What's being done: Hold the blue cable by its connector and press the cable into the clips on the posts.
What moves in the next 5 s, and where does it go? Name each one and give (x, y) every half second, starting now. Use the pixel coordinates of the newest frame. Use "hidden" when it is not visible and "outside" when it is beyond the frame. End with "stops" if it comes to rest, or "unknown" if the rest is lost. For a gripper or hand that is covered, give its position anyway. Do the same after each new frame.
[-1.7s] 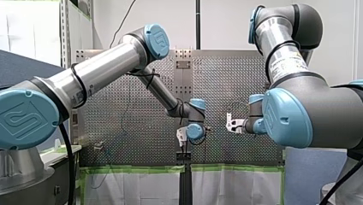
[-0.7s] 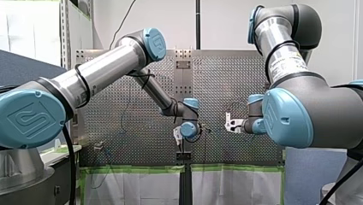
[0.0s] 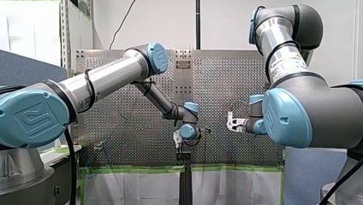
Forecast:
robot's left gripper: (199, 134) (198, 128) (200, 128) (198, 131) (196, 133) (201, 136) (208, 131) (210, 131) (210, 131) (209, 130) (206, 117)
robot's right gripper: (235, 124) (237, 124) (237, 130) stops

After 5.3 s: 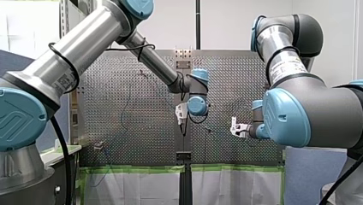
robot's left gripper: (204, 110) (200, 99) (195, 92) (188, 89) (182, 82) (171, 82) (159, 97) (156, 101) stops
robot's right gripper: (239, 132) (239, 132) (242, 134) (246, 135) (247, 126) (245, 108) (244, 104) stops

